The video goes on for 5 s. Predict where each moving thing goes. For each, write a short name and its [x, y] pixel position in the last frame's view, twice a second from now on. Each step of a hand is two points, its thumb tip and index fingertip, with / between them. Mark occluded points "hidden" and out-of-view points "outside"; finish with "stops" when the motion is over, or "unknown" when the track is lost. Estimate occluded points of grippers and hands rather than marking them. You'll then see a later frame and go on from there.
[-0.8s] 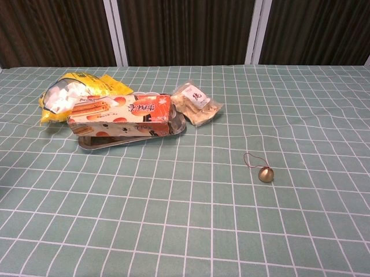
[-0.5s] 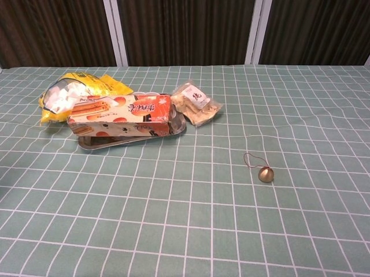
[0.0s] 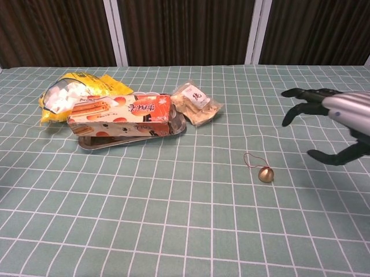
small brass bell with red string: [266, 174] [266, 174] [266, 174] [266, 174] [266, 174] [264, 171] [256, 157] [282, 149] [283, 159] [266, 171] [266, 176]
five-fingered robot hand: [309, 152]/[284, 125] [274, 164]/[263, 152] [272, 168]/[265, 159] [271, 171]/[267, 165] [270, 170]/[267, 166] [266, 167]/[264, 163] [258, 153]/[257, 148] [285, 145]/[283, 140] [283, 154]/[281, 151] [268, 166]/[266, 162] [268, 173]/[266, 169]

